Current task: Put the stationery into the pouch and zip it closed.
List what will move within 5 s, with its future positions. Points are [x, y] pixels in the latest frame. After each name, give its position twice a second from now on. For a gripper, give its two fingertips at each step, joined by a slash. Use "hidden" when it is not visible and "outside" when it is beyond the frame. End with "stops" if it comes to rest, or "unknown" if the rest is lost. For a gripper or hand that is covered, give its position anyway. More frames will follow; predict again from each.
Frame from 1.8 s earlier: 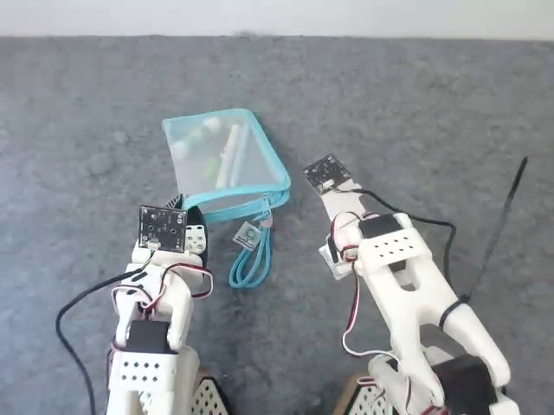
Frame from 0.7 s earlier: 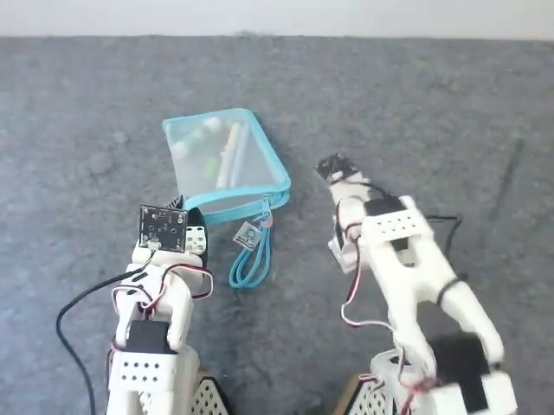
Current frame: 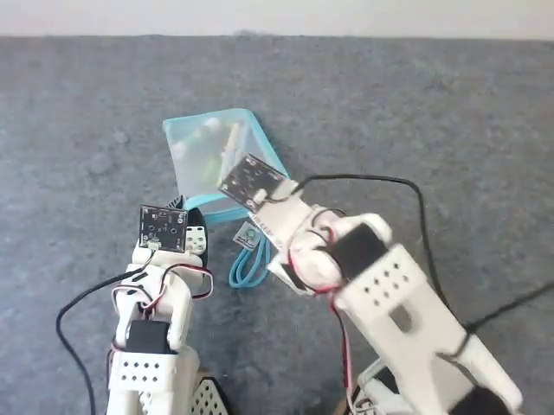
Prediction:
blue-trimmed mesh zipper pouch: [226, 164] [226, 164] [230, 165] [235, 168] [240, 168] [240, 168] [240, 168] [240, 169] [240, 170] [241, 170] [247, 168]
eraser with barcode label: hidden hidden hidden [223, 182] [229, 180] [229, 182] [231, 183] [232, 183] [233, 184] [239, 177] [250, 158]
green and white glue stick: [196, 137] [196, 137] [201, 138] [204, 138] [212, 137] [212, 137] [212, 137] [212, 138] [214, 138] [218, 140] [223, 144]
light blue pen: [240, 156] [240, 156] hidden [248, 156] [253, 156] [253, 156] [253, 156] [254, 157] [257, 159] [258, 160] hidden
green highlighter: [219, 152] [219, 152] hidden [217, 150] [223, 149] [223, 149] [224, 149] [224, 150] [226, 150] [228, 150] [231, 150]
left gripper: [182, 195]/[187, 198] [182, 195]/[187, 198] [190, 196]/[195, 199] [191, 196]/[197, 200] [197, 197]/[201, 201] [197, 199]/[202, 202] [198, 200]/[202, 203] [198, 200]/[203, 204] [198, 200]/[203, 204] [195, 198]/[206, 203] [190, 194]/[214, 200]
right gripper: [287, 229]/[299, 218] [245, 204]/[256, 195] [236, 184]/[251, 173] [259, 173]/[282, 159] [299, 219]/[330, 198] [306, 227]/[345, 201] [294, 216]/[330, 180] [285, 210]/[312, 170] [283, 208]/[299, 188] [285, 203]/[293, 196] [291, 192]/[298, 186]

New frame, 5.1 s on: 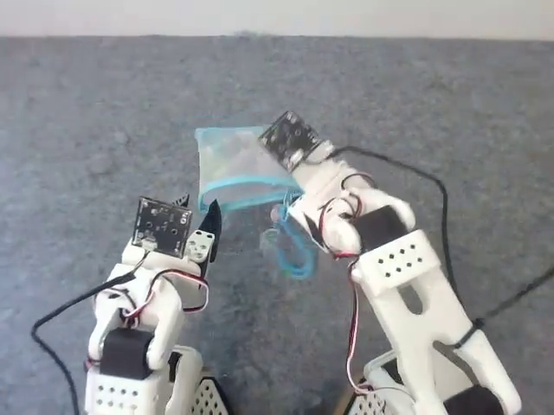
blue-trimmed mesh zipper pouch: [248, 168] [243, 169] [239, 171] [236, 173] [247, 164] [243, 164] stops
eraser with barcode label: [252, 154] hidden hidden hidden hidden [267, 153] [267, 152] [267, 152] [267, 153] [267, 153] [271, 152]
green and white glue stick: [224, 145] [227, 147] [230, 149] [232, 150] [245, 129] [235, 134] [235, 134] [235, 134] [235, 133] [235, 131] [238, 128]
white pen: [237, 151] hidden hidden hidden [252, 150] [248, 150] [248, 149] stops
green highlighter: [231, 150] hidden hidden hidden [247, 144] [241, 145] [241, 145] [241, 145] [241, 144] [241, 142] [244, 140]
left gripper: [189, 194]/[216, 199] [209, 201]/[239, 212] [230, 209]/[261, 225] [246, 214]/[262, 227] [246, 214]/[258, 224] [235, 212]/[245, 219] stops
right gripper: [293, 190]/[299, 184] [285, 195]/[292, 189] [278, 200]/[285, 194] [274, 204]/[280, 198] [280, 220]/[288, 212] [305, 217]/[334, 196] [282, 233]/[317, 204] [274, 218]/[306, 188] [263, 218]/[290, 189] [257, 217]/[277, 191] [268, 214]/[279, 201]

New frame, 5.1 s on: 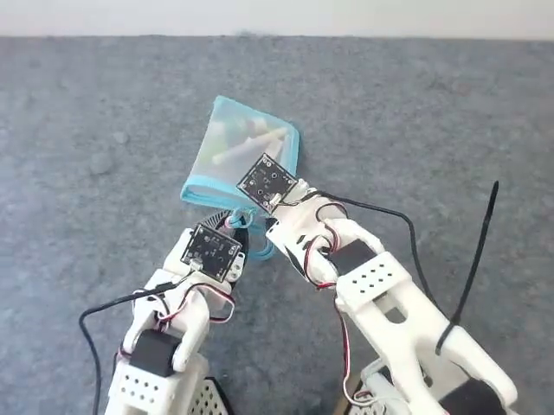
blue-trimmed mesh zipper pouch: [243, 160] [260, 158] [262, 158] [263, 157] [261, 158] [261, 157] [275, 155] [291, 158] [292, 161] [292, 166] [294, 183]
eraser with barcode label: [272, 151] [284, 145] [287, 144] [289, 144] [288, 144] [288, 144] [301, 140] [315, 142] [315, 145] [315, 148] [313, 159]
green and white glue stick: [239, 127] [246, 127] [248, 127] [250, 126] [249, 126] [249, 126] [262, 124] [275, 127] [274, 129] [274, 132] [275, 141]
white pen: [250, 145] [261, 144] [263, 143] [265, 142] [263, 142] [264, 142] [277, 139] [292, 141] [290, 143] [290, 147] [290, 159]
light blue pen: [284, 159] [298, 156] [300, 156] [302, 156] [301, 156] [302, 155] [313, 152] [326, 152] [326, 153] [326, 157] [325, 169]
green highlighter: [245, 140] [253, 140] [255, 139] [257, 138] [256, 138] [256, 139] [269, 136] [282, 139] [280, 141] [281, 145] [281, 157]
left gripper: [231, 210]/[241, 217] [207, 207]/[218, 213] [187, 203]/[198, 207] [169, 198]/[181, 202] [158, 197]/[171, 201] [156, 199]/[169, 202] [183, 203]/[200, 207] [204, 203]/[236, 214] [203, 208]/[244, 221] [185, 204]/[231, 215] [183, 200]/[229, 209]
right gripper: [270, 214]/[280, 203] [293, 204]/[300, 198] [295, 203]/[303, 197] [296, 201]/[304, 195] [294, 201]/[302, 195] [295, 201]/[302, 195] [309, 200]/[317, 195] [324, 205]/[332, 200] [329, 206]/[338, 201] [332, 209]/[344, 202] [340, 214]/[361, 204]

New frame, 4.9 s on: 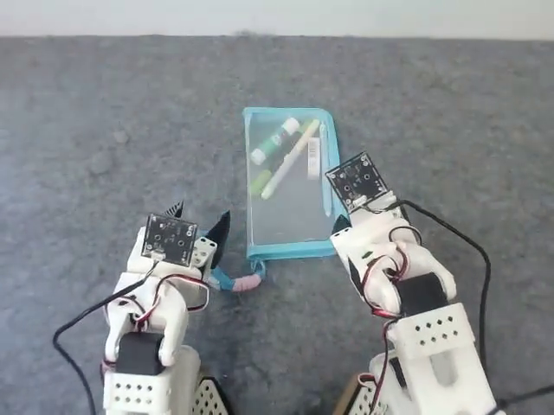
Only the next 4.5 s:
left gripper: [183, 201]/[229, 210] [183, 197]/[229, 207] [182, 198]/[229, 205] [181, 199]/[227, 202] [180, 201]/[226, 199] [222, 232]/[267, 236] [238, 273]/[263, 290] [241, 273]/[255, 283] stops
right gripper: [340, 214]/[361, 204] [340, 214]/[363, 203] [343, 219]/[367, 211] [349, 234]/[371, 226] [355, 250]/[374, 241] [370, 264]/[382, 259] [371, 270]/[382, 265] stops

